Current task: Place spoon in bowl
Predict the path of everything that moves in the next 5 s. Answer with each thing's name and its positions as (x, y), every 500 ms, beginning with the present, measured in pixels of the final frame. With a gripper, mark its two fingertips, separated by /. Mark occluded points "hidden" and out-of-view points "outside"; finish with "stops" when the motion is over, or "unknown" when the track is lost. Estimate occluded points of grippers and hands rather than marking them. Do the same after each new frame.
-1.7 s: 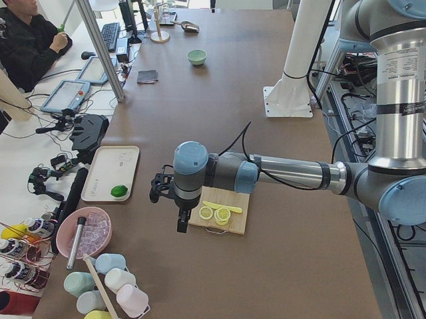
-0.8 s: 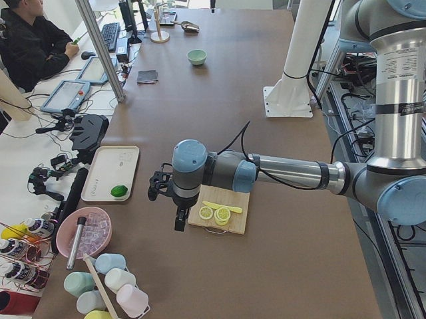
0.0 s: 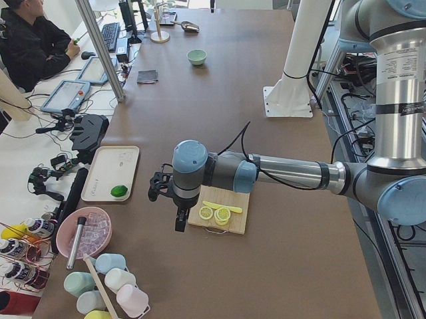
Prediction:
green bowl: (196, 57) (196, 57) (196, 57) (196, 57) (196, 57) (196, 57) (196, 57) (196, 57) (196, 58) (193, 61) (194, 71)
robot's left gripper: (181, 228)/(187, 205) (182, 229)/(188, 205) (181, 227)/(187, 203) (173, 206)/(183, 185) (166, 180)/(176, 162) (166, 174)/(175, 156) stops
robot's right gripper: (212, 15)/(213, 11) (212, 15)/(213, 11) (211, 15)/(212, 11) (207, 13)/(207, 9) (202, 20)/(200, 16) (199, 39)/(196, 34) (196, 52)/(193, 47) (196, 57)/(194, 53) (195, 56)/(195, 56) (193, 57)/(193, 56) (194, 72)/(194, 71)

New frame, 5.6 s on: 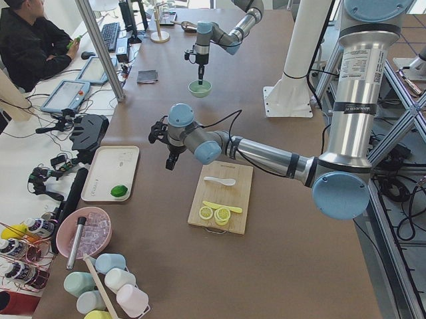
green bowl: (200, 88) (200, 92) (200, 95) (200, 98) (200, 98) (200, 98) (200, 98) hidden hidden hidden hidden
white spoon: (221, 181) (221, 181) (221, 181) (221, 181) (221, 181) (221, 181) (218, 172) (212, 151) (206, 130) (201, 109) (199, 103)
robot's left gripper: (172, 167)/(180, 150) (183, 160)/(190, 143) (188, 162)/(195, 147) (200, 177)/(205, 160) (209, 185)/(212, 169) (214, 185)/(217, 172) (216, 182)/(217, 178) (215, 173)/(216, 170) (204, 145)/(205, 142) (197, 109)/(198, 107) (195, 95)/(195, 93)
robot's right gripper: (200, 86)/(200, 86) (200, 92)/(200, 92) (199, 94)/(199, 93) (196, 90)/(197, 84) (197, 85)/(198, 79) (196, 84)/(197, 78) (195, 83)/(196, 78) (195, 83)/(196, 78) (194, 81)/(195, 76) (191, 69)/(191, 64) (192, 56)/(191, 52)

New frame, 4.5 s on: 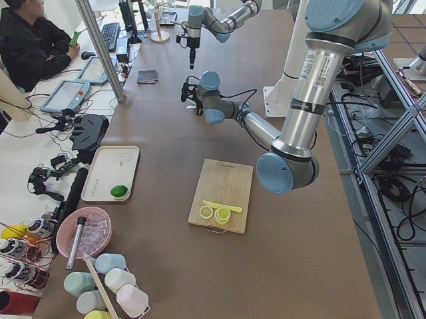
white spoon: (201, 109) (199, 103) (197, 97) (196, 98) hidden hidden hidden hidden (195, 100) stops
robot's left gripper: (198, 111)/(198, 108) (195, 96)/(195, 93) (192, 95)/(192, 93) (196, 99)/(197, 91) (190, 97)/(195, 85) (178, 110)/(185, 98) (168, 144)/(176, 130) (168, 192)/(177, 174) (180, 221)/(187, 198) (193, 234)/(197, 210) (193, 236)/(197, 211)
robot's right gripper: (191, 71)/(192, 66) (192, 57)/(191, 53) (193, 52)/(191, 48) (191, 49)/(190, 45) (186, 35)/(185, 31) (191, 24)/(190, 20) (202, 10)/(200, 4) (208, 5)/outside (209, 7)/(207, 1) stops

